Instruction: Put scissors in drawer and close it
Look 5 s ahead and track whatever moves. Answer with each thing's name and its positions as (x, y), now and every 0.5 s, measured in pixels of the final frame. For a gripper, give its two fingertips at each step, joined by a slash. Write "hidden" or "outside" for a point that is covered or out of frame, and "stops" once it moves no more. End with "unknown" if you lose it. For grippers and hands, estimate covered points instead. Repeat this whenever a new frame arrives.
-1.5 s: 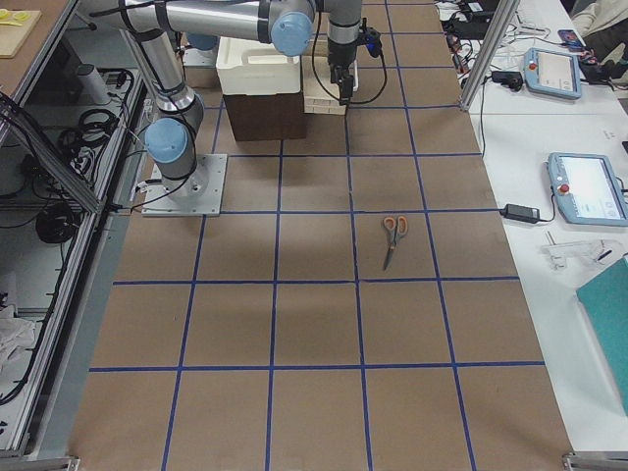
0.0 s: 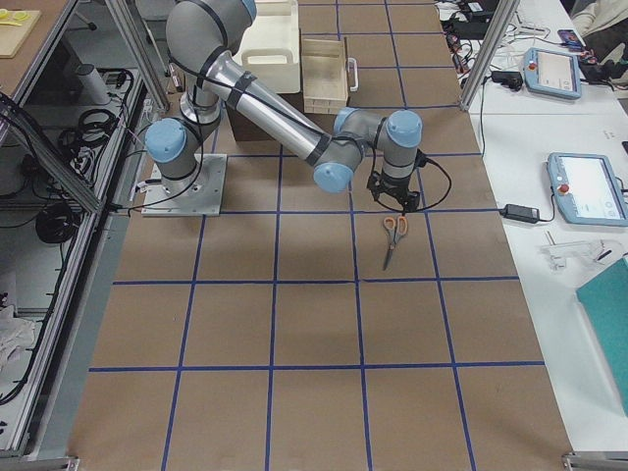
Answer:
orange-handled scissors: (394, 238) (394, 238) (394, 238) (394, 238) (394, 238) (395, 232) (395, 206) (396, 180) (394, 151) (378, 108) (362, 66)
robot's right gripper: (380, 213)/(405, 228) (380, 227)/(404, 241) (382, 232)/(405, 245) (385, 236)/(405, 247) (384, 237)/(403, 249) (385, 242)/(397, 249) (388, 245)/(392, 248) (391, 227)/(396, 229) (391, 162)/(397, 163) (382, 105)/(387, 105) (363, 71)/(368, 71)

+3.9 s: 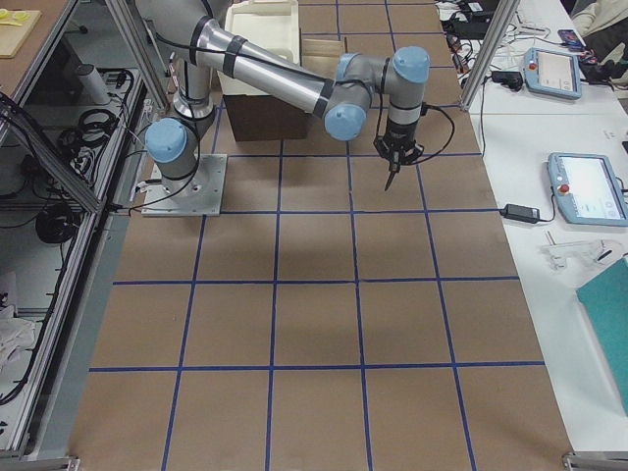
orange-handled scissors: (396, 158) (381, 116) (365, 74) (353, 54) (344, 57) (334, 61) (331, 65) (330, 69) (329, 73) (329, 77) (329, 79)
robot's right gripper: (392, 173)/(397, 175) (385, 113)/(390, 113) (366, 75)/(372, 75) (348, 61)/(353, 61) (337, 63)/(342, 63) (331, 68)/(336, 68) (329, 72)/(333, 72) (328, 75)/(333, 75) (321, 71)/(339, 71) (325, 59)/(349, 63) (339, 55)/(358, 67)

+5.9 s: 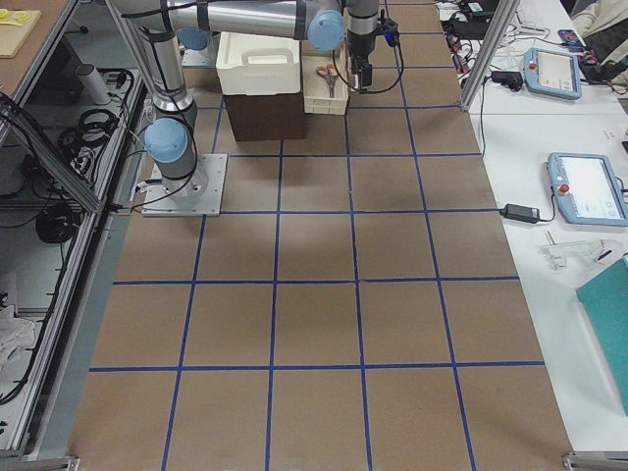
wooden drawer with white handle: (326, 76) (326, 76) (326, 76) (326, 76) (326, 76) (322, 75) (316, 75) (303, 75) (291, 75) (287, 75) (285, 75)
robot's left gripper: outside/(353, 13) (354, 29)/(358, 44) (361, 46)/(364, 61) (360, 58)/(362, 74) (365, 66)/(366, 82) (364, 70)/(364, 86) (354, 67)/(354, 82) (338, 65)/(338, 80) (319, 62)/(320, 77) stops

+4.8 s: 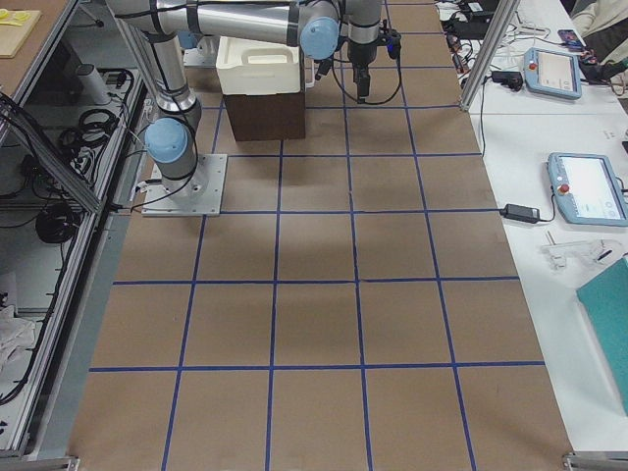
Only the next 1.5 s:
robot's left gripper: (316, 63)/(317, 78) (328, 58)/(329, 73) (340, 21)/(342, 34) outside

